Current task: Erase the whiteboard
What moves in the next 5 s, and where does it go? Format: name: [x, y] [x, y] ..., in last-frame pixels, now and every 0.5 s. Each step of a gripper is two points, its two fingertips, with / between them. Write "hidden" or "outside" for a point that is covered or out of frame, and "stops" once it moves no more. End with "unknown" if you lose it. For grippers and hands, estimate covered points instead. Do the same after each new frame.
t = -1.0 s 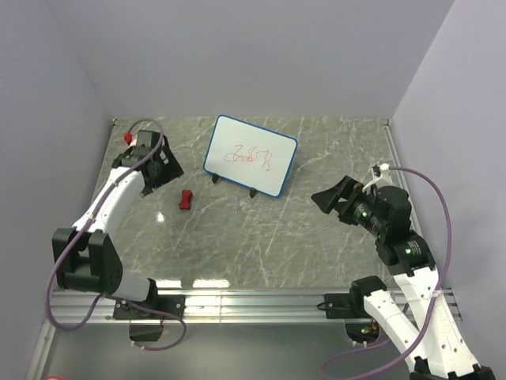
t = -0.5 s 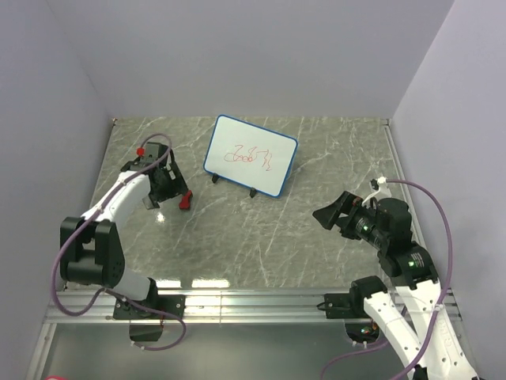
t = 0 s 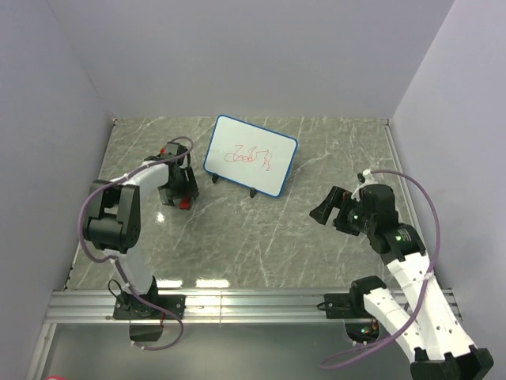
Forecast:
red eraser: [186, 199] [185, 199] [218, 183] [252, 168] [272, 159] [271, 153] [253, 145] [262, 153] [263, 163] [235, 152] [269, 161]
robot's left gripper: [175, 204]/[194, 198] [186, 198]/[186, 198] [222, 158]/[222, 158] [257, 164]/[258, 164] [277, 160]/[278, 160] [277, 155]/[278, 155] [248, 143]/[249, 143] [271, 161]/[272, 161] [258, 162]/[259, 162] [236, 153]/[237, 153] [267, 158]/[267, 158]
robot's right gripper: [312, 212]/[333, 220] [307, 200]/[329, 207] [285, 146]/[302, 153] [281, 144]/[296, 151] [278, 155]/[281, 156] [281, 154]/[281, 154] [281, 154]/[282, 155] [281, 156]/[283, 157] [282, 158]/[284, 159] [282, 163]/[284, 164] [282, 165]/[284, 165]

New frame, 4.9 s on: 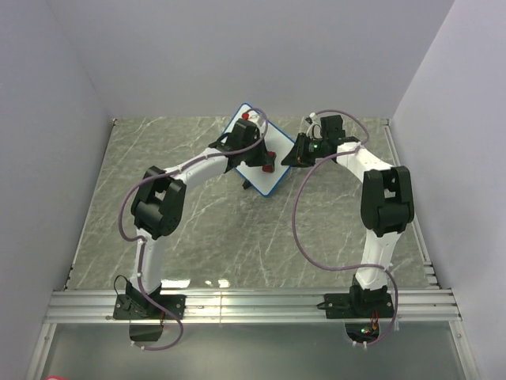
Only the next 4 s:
red eraser: [269, 161] [270, 155] [271, 148] [273, 143] [237, 142] [199, 139] [171, 163] [167, 182] [169, 186]
robot's left gripper: [269, 161]/[270, 161] [224, 143]/[225, 143] [232, 143]/[233, 143] [275, 144]/[275, 144] [233, 140]/[234, 140] [214, 147]/[214, 147] [158, 142]/[159, 142] [153, 196]/[173, 183] [163, 183]/[187, 171]
robot's right gripper: [282, 164]/[284, 165] [281, 167]/[283, 167] [280, 169]/[281, 170] [279, 169]/[280, 170] [277, 171]/[278, 172] [273, 175]/[274, 175] [269, 173]/[283, 178] [285, 173]/[301, 176] [298, 194]/[314, 196]

